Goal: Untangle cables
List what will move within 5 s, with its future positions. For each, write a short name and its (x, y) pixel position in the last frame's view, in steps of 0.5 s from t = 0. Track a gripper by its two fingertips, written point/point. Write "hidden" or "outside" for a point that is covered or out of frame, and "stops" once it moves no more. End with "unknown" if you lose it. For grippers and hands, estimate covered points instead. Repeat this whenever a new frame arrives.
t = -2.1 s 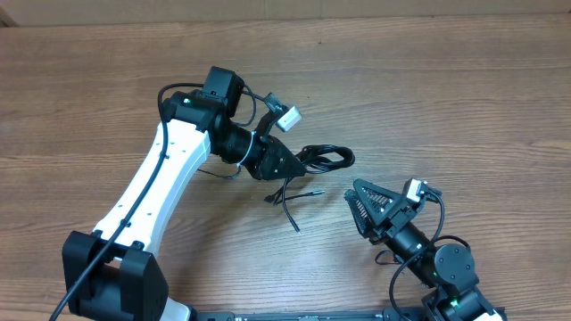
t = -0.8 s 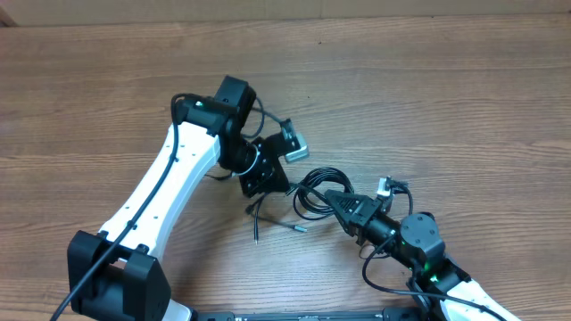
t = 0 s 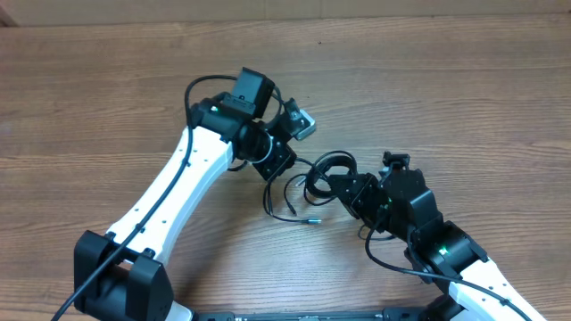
tangled black cable bundle: (319, 179) (322, 189) (320, 187) (314, 184) (313, 182) (312, 179) (312, 177) (309, 177) (284, 169) (288, 171) (292, 170)
robot's left gripper: (291, 165)/(292, 165) (266, 153)/(302, 169) (285, 180)/(316, 157) (297, 190)/(316, 164) (299, 193)/(317, 167) (303, 194)/(320, 169) (305, 192)/(317, 174) (309, 179)/(310, 179) (279, 167)/(279, 167) (288, 171)/(288, 171) (297, 176)/(297, 176)
robot's right gripper: (332, 182)/(333, 182) (341, 190)/(342, 191) (342, 187)/(342, 188) (337, 184)/(336, 185) (329, 174)/(329, 176) (329, 174)/(328, 176) (327, 172)/(326, 175) (327, 177)/(326, 184) (329, 177)/(338, 191) (312, 188)/(323, 197) (313, 190)/(322, 201)

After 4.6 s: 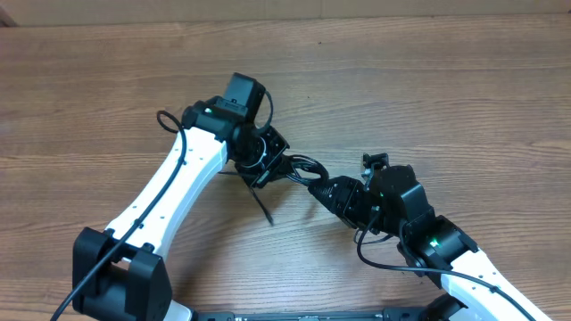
tangled black cable bundle: (290, 172) (293, 169) (296, 162) (292, 164) (287, 167) (279, 168) (277, 164) (279, 164) (285, 163) (289, 161) (295, 158)
robot's left gripper: (291, 173)/(291, 173) (298, 177)/(298, 177) (298, 176)/(298, 175) (305, 188)/(305, 188) (298, 188)/(298, 187) (271, 174)/(271, 174) (268, 172)/(269, 171) (272, 174)/(272, 174) (279, 177)/(280, 176) (285, 175)/(285, 175) (294, 179)/(294, 179)
robot's right gripper: (312, 188)/(323, 197) (313, 187)/(323, 200) (311, 172)/(319, 187) (306, 147)/(325, 150) (316, 161)/(316, 161) (336, 176)/(345, 178) (303, 194)/(314, 198) (301, 177)/(313, 181) (303, 167)/(317, 173) (300, 168)/(313, 174) (299, 159)/(312, 165)

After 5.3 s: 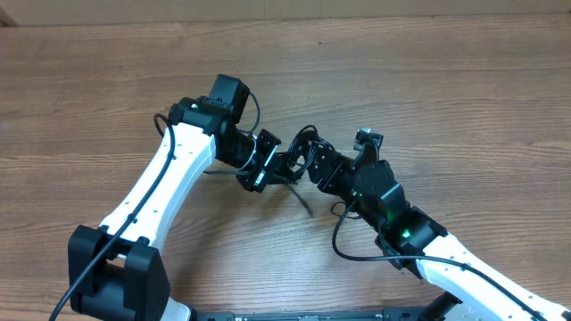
tangled black cable bundle: (301, 156) (295, 164) (232, 161) (274, 167) (292, 177) (291, 168) (281, 150) (289, 162) (302, 165) (315, 166) (294, 165)
robot's left gripper: (298, 180)/(298, 179) (285, 171)/(286, 171) (215, 141)/(215, 141) (255, 152)/(255, 152) (278, 165)/(278, 165) (276, 144)/(276, 144) (258, 132)/(258, 132) (259, 138)/(259, 138) (277, 139)/(277, 139) (298, 140)/(298, 140) (285, 138)/(286, 138)
robot's right gripper: (306, 149)/(320, 155) (330, 166)/(330, 166) (346, 184)/(347, 184) (307, 190)/(328, 196) (305, 192)/(325, 201) (336, 210)/(361, 219) (376, 184)/(402, 205) (349, 182)/(378, 199) (312, 183)/(334, 176) (308, 183)/(332, 169) (310, 202)/(337, 187)

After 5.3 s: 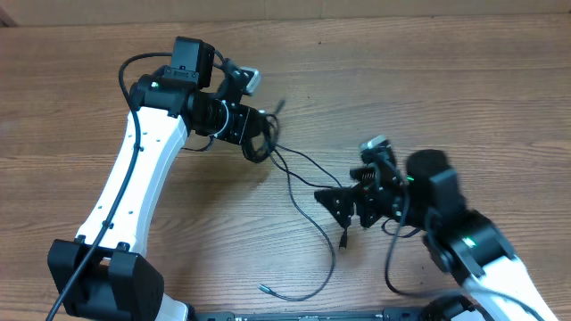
tangled black cable bundle: (278, 164) (288, 180) (295, 187) (291, 180) (295, 179) (300, 179) (305, 178) (308, 173) (312, 170) (316, 174) (317, 174)
robot's left gripper: (257, 130)/(259, 131) (265, 151)/(265, 151) (269, 158)/(269, 158) (269, 147)/(270, 147) (269, 133)/(270, 133) (261, 135)/(261, 135) (279, 136)/(279, 136) (290, 128)/(290, 128) (286, 127)/(286, 127) (305, 138)/(305, 138) (318, 164)/(318, 164)
robot's right gripper: (319, 193)/(350, 172) (311, 179)/(342, 153) (287, 192)/(314, 163) (295, 196)/(295, 196) (320, 195)/(320, 195) (361, 171)/(363, 169) (319, 173)/(343, 161) (309, 180)/(317, 176) (305, 183)/(305, 183) (308, 171)/(308, 171) (322, 146)/(322, 146)

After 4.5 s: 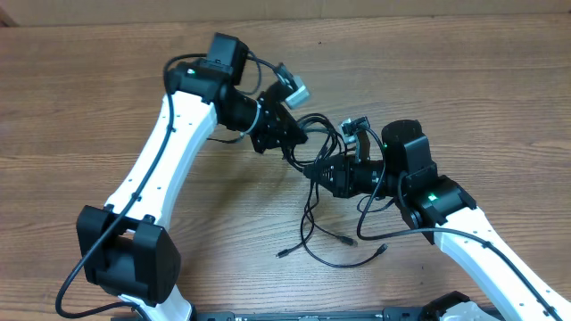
tangled black cable bundle: (316, 174) (317, 174) (317, 173) (315, 174) (313, 176) (311, 178) (308, 180) (306, 182) (305, 185) (310, 179) (314, 174)
robot's left gripper: (307, 140)/(307, 141) (319, 164)/(319, 164) (314, 163)/(314, 163) (305, 157)/(305, 158) (303, 162)/(303, 162) (302, 164)/(302, 165) (301, 165)/(301, 166) (300, 166)/(300, 167) (303, 172)/(303, 173) (311, 178)/(311, 179) (308, 160)/(307, 195)
robot's right gripper: (309, 169)/(309, 169) (322, 146)/(322, 146) (310, 149)/(334, 156) (320, 165)/(351, 172) (319, 161)/(351, 131) (316, 138)/(351, 104) (317, 134)/(352, 102) (308, 147)/(337, 110) (301, 135)/(326, 100) (306, 124)/(309, 118) (321, 108)/(321, 108)

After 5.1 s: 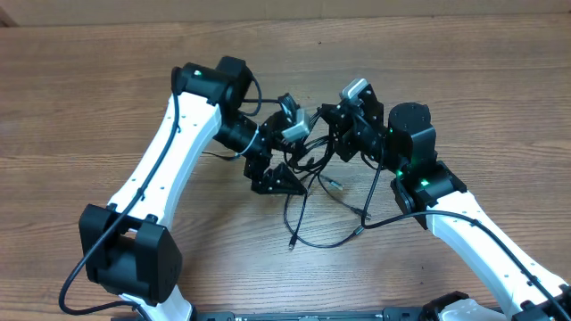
tangled black cable bundle: (315, 173) (316, 172) (318, 171) (314, 170) (315, 172) (313, 173) (306, 175) (306, 173) (309, 175) (298, 180) (283, 185)
robot's left gripper: (305, 155)/(305, 190) (311, 117)/(310, 157) (305, 104)/(315, 142) (297, 99)/(314, 132) (304, 113)/(304, 113) (303, 107)/(310, 119) (312, 95)/(317, 104) (303, 98)/(318, 121) (291, 93)/(298, 120) (297, 101)/(298, 131) (315, 111)/(313, 139)
robot's right gripper: (323, 108)/(323, 108) (325, 112)/(326, 112) (320, 117)/(320, 117) (316, 121)/(316, 121) (312, 133)/(312, 133) (311, 132)/(311, 132) (303, 132)/(303, 132) (313, 128)/(313, 128) (321, 130)/(321, 130) (293, 143)/(293, 143) (282, 143)/(282, 143)

